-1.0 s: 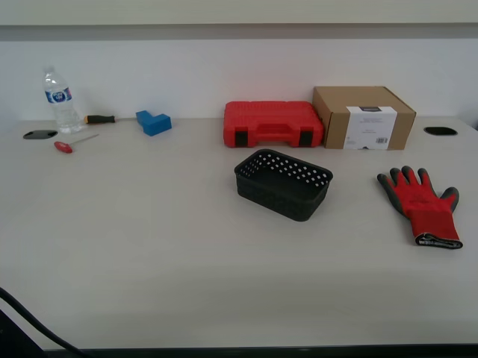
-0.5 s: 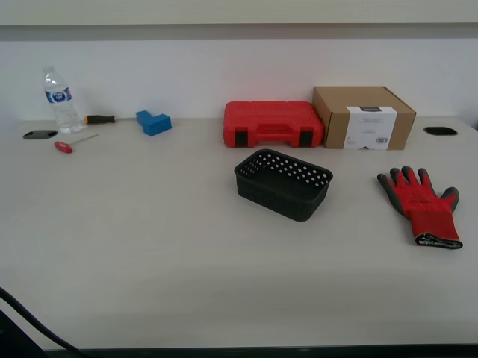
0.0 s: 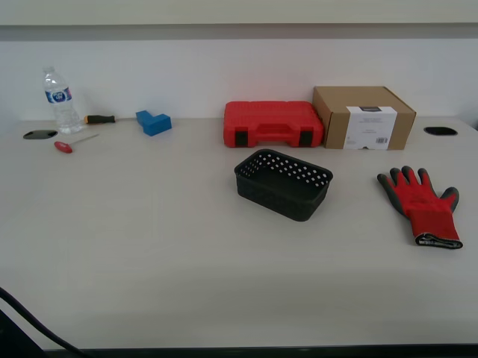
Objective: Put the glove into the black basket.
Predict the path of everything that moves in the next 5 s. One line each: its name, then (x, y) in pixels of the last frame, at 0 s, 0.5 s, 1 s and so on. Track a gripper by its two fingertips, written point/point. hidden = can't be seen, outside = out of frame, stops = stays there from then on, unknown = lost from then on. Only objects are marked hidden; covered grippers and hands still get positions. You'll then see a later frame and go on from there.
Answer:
red and black work glove: (423, 207) (423, 207) (423, 207) (423, 207) (423, 207) (423, 207) (423, 207) (423, 205) (397, 175) (333, 123) (286, 149)
black robot gripper: outside outside outside outside outside (399, 184)/(425, 182) (412, 201)/(436, 200) (415, 206)/(432, 206) (394, 175)/(399, 174) (332, 119)/(337, 118) (286, 144)/(291, 143)

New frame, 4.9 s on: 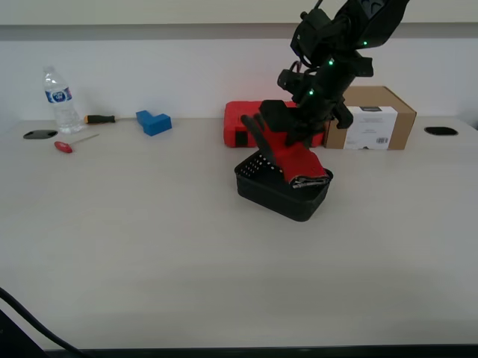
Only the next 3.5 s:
red and black work glove: (286, 149) (284, 148) (282, 156) (281, 163) (279, 169) stops
black robot gripper: (287, 145)/(291, 143) (284, 142)/(290, 141) (283, 141)/(295, 140) (282, 140)/(299, 140) (282, 139)/(303, 139) stops

